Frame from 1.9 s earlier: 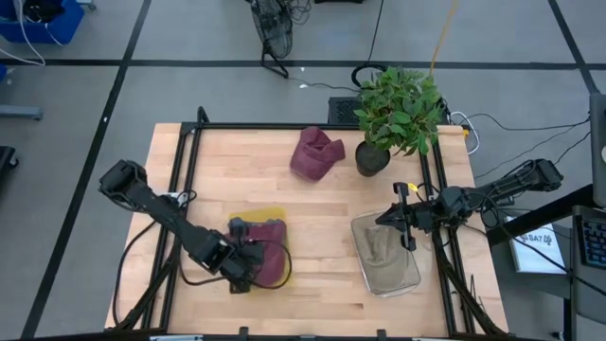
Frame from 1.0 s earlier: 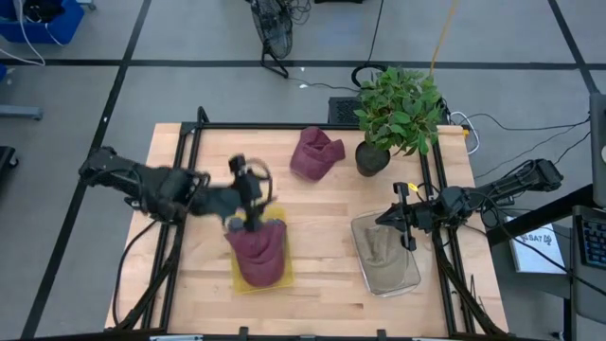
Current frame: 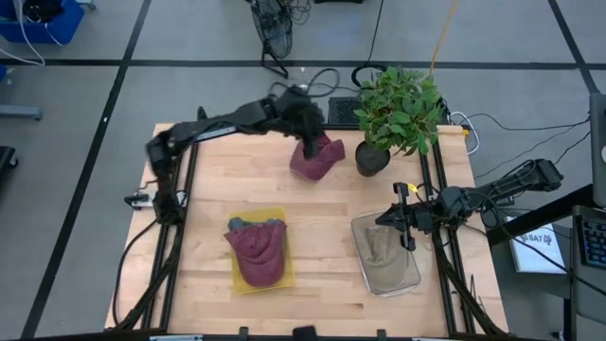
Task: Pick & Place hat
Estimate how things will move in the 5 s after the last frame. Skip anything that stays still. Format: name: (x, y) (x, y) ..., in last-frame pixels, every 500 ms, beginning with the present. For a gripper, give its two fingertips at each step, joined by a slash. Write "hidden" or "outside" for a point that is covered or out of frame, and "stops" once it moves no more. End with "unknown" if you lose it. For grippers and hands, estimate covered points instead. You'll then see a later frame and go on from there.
maroon baseball cap: (316, 154) (316, 154) (316, 154) (316, 154) (315, 153) (305, 142) (285, 118) (260, 142) (255, 202) (258, 234) (261, 246)
robot's left gripper: (324, 133)/(324, 134) (318, 129)/(318, 132) (320, 135)/(320, 152) (317, 141)/(319, 156) (311, 149)/(313, 164) (312, 148)/(312, 149) (293, 120)/(293, 120) (246, 139)/(246, 139) (242, 207)/(242, 207) (253, 259)/(253, 259) (261, 256)/(261, 256)

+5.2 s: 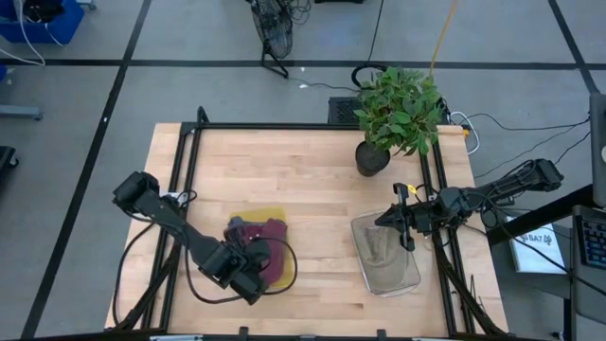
robot's left gripper: (258, 255)/(258, 255) (262, 260)/(262, 261) (266, 266)/(267, 271) (256, 266)/(258, 277) (240, 211)/(243, 221) (234, 168)/(234, 168) (258, 186)/(258, 187) (244, 185)/(244, 185) (243, 190)/(243, 190) (246, 195)/(246, 195) (246, 196)/(246, 197)
robot's right gripper: (375, 221)/(375, 221) (375, 221)/(375, 221) (375, 221)/(375, 221) (375, 221)/(375, 221) (377, 218)/(377, 218) (377, 193)/(377, 193) (401, 192)/(401, 192) (398, 195)/(398, 195) (389, 199)/(389, 199) (382, 196)/(382, 196) (381, 200)/(381, 200)

